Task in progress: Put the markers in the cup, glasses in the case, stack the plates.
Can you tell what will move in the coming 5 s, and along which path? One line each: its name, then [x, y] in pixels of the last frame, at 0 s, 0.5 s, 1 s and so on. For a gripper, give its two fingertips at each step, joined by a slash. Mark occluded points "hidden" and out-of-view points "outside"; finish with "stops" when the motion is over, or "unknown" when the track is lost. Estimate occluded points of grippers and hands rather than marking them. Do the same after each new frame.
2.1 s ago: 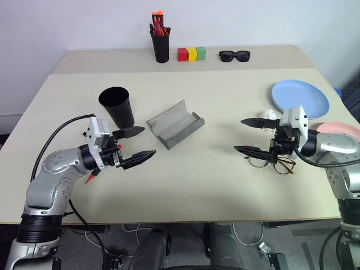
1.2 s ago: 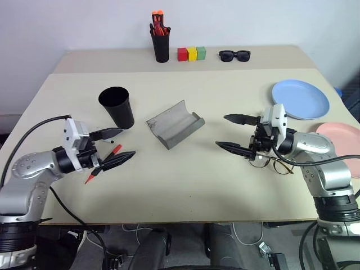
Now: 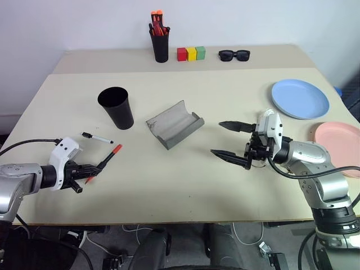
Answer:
black marker with red ends: [103, 164] [117, 131] [101, 51] [106, 72] [120, 106] [117, 104] [115, 104] [113, 106] stops
white marker with black cap: [98, 138] [98, 138] [98, 138] [98, 138] [98, 138] [97, 138] [95, 140] [92, 148] [84, 168] [85, 164] [87, 164]
grey glasses case: [175, 125] [175, 125] [175, 125] [175, 125] [175, 125] [174, 125] [172, 125] stops
thin-framed eyeglasses: [271, 163] [271, 163] [271, 163] [271, 163] [270, 162] [269, 161] [267, 160] [265, 159] [263, 158] stops
pink plate: [348, 150] [348, 150] [348, 150] [348, 149] [346, 148] [345, 148] [343, 146] [341, 144] [337, 141] [338, 142] [340, 143]
crumpled white tissue: [268, 120] [268, 120] [268, 120] [268, 120] [266, 119] [266, 119] [264, 119] [263, 118] [260, 117] stops
left gripper: [100, 168]/[102, 170] [113, 138]/[115, 140] [104, 63]/[107, 65] [104, 72]/[111, 75] [96, 83]/[119, 92] [83, 119]/[98, 137] [97, 127]/[109, 144] [105, 142]/[110, 150] [103, 156]/[106, 160] [95, 155]/[104, 167] [72, 165]/[80, 182]
right gripper: [218, 124]/[210, 150] [218, 122]/[209, 149] [217, 119]/[208, 146] [218, 118]/[208, 144] [217, 117]/[207, 143] [216, 117]/[207, 143] [216, 117]/[206, 143] [218, 116]/[207, 142] [218, 115]/[207, 141] [215, 116]/[204, 142] [214, 118]/[204, 144]

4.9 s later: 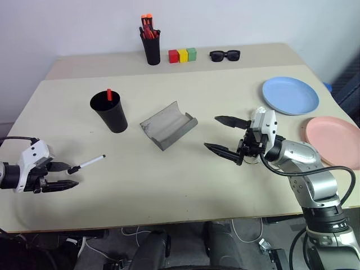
white marker with black cap: [87, 164] [92, 160] [107, 149] [112, 114] [100, 71] [96, 66] hidden [107, 117] stops
grey glasses case: [169, 126] [169, 126] [169, 126] [169, 126] [169, 126] [169, 126] [169, 126] [169, 126] [168, 129] [168, 135] [168, 139]
left gripper: [72, 167]/[79, 183] [78, 161]/[85, 174] [96, 155]/[100, 161] [105, 127]/[108, 130] [101, 89]/[104, 92] [98, 85]/[104, 87] [97, 90]/[119, 97] [155, 114]/[173, 126] [170, 128]/[183, 137] [164, 141]/[170, 146] [161, 150]/[163, 153]
right gripper: [214, 118]/[204, 143] [214, 119]/[204, 145] [214, 118]/[203, 145] [214, 117]/[203, 144] [214, 115]/[203, 141] [215, 115]/[203, 140] [217, 113]/[205, 138] [231, 101]/[215, 123] [235, 98]/[218, 119] [236, 96]/[218, 117] [236, 95]/[218, 116]

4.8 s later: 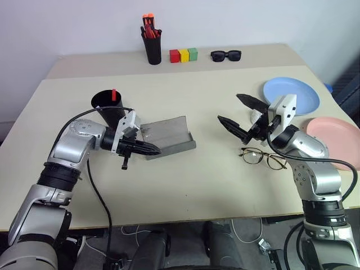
grey glasses case: [168, 138] [168, 140] [169, 142] [167, 146] [165, 145] [163, 145] stops
pink plate: [340, 143] [340, 143] [340, 143] [339, 143] [338, 143] [336, 142] [338, 142] [335, 100] [309, 82] [301, 83] [308, 115]
left gripper: [159, 150]/[161, 152] [165, 152]/[167, 155] [170, 154]/[172, 157] [170, 154]/[173, 158] [165, 137]/[170, 148] [161, 120]/[168, 138] [158, 114]/[166, 134] [158, 107]/[168, 126] [153, 109]/[166, 127] [151, 112]/[164, 130] [154, 110]/[166, 129]
right gripper: [236, 94]/[218, 116] [235, 95]/[217, 117] [235, 96]/[217, 117] [240, 98]/[222, 119] [268, 110]/[251, 126] [295, 121]/[279, 133] [308, 131]/[297, 141] [313, 102]/[309, 107] [287, 89]/[285, 93] [279, 91]/[277, 95] [289, 120]/[286, 124]

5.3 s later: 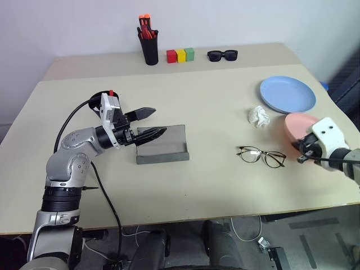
thin-framed eyeglasses: [263, 157] [263, 157] [263, 157] [263, 156] [258, 151] [220, 143] [187, 148] [161, 151] stops
left gripper: [156, 109]/[167, 128] [156, 110]/[167, 129] [156, 111]/[168, 130] [157, 112]/[169, 132] [156, 115]/[168, 134] [137, 120]/[149, 138] [125, 122]/[138, 139] [119, 125]/[133, 142] [141, 116]/[149, 125] [159, 112]/[161, 114] [159, 129]/[161, 130]
right gripper: [296, 141]/[292, 144] [292, 134]/[274, 149] [264, 146]/[257, 168] [267, 152]/[264, 158] [260, 145]/[258, 147] [222, 137]/[219, 139] [189, 142]/[187, 144] [170, 120]/[160, 145] [191, 116]/[177, 138] [207, 112]/[191, 132] [205, 113]/[189, 132]

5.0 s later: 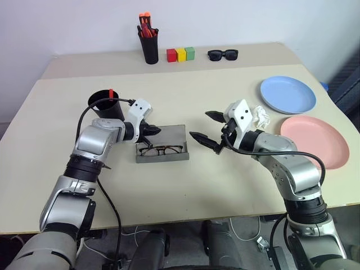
grey glasses case: [163, 145] [163, 147] [165, 154] [166, 161] [166, 162] [166, 162] [166, 162] [166, 162] [165, 162] [163, 163] [163, 163]
pink plate: [316, 143] [316, 143] [316, 143] [316, 143] [315, 143] [315, 142] [319, 137] [305, 103] [288, 91] [286, 92] [285, 91]
crumpled white tissue: [259, 117] [259, 117] [259, 117] [259, 117] [259, 117] [259, 117] [259, 117] [259, 117] [259, 117] [255, 116] [260, 107]
left gripper: [159, 129]/[161, 130] [160, 113]/[162, 115] [159, 133]/[162, 135] [157, 132]/[163, 138] [156, 107]/[169, 121] [162, 115]/[168, 134] [164, 115]/[170, 134] [164, 109]/[173, 129] [163, 106]/[174, 125] [162, 103]/[173, 121] [162, 102]/[174, 120]
right gripper: [205, 113]/[189, 132] [202, 115]/[187, 135] [201, 114]/[186, 134] [214, 107]/[196, 126] [247, 102]/[228, 119] [295, 136]/[279, 148] [294, 138]/[289, 143] [282, 106]/[279, 111] [270, 91]/[263, 100] [264, 92]/[246, 98] [262, 98]/[253, 104]

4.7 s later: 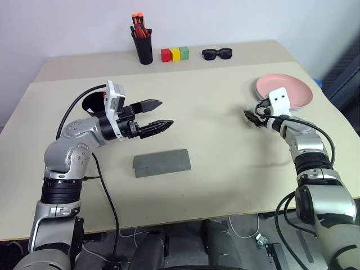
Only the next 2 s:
white marker with black cap: [100, 119] [100, 119] [100, 119] hidden [107, 116]
crumpled white tissue: [255, 116] [263, 100] [276, 97] hidden [285, 101]
left gripper: [163, 102]/[174, 121] [162, 101]/[173, 120] [163, 100]/[174, 119] [146, 109]/[158, 128] [133, 128]/[144, 149]
right gripper: [258, 105]/[244, 111] [264, 94]/[259, 99] [275, 85]/[270, 95] [249, 85]/[235, 101] [226, 112]/[219, 137]

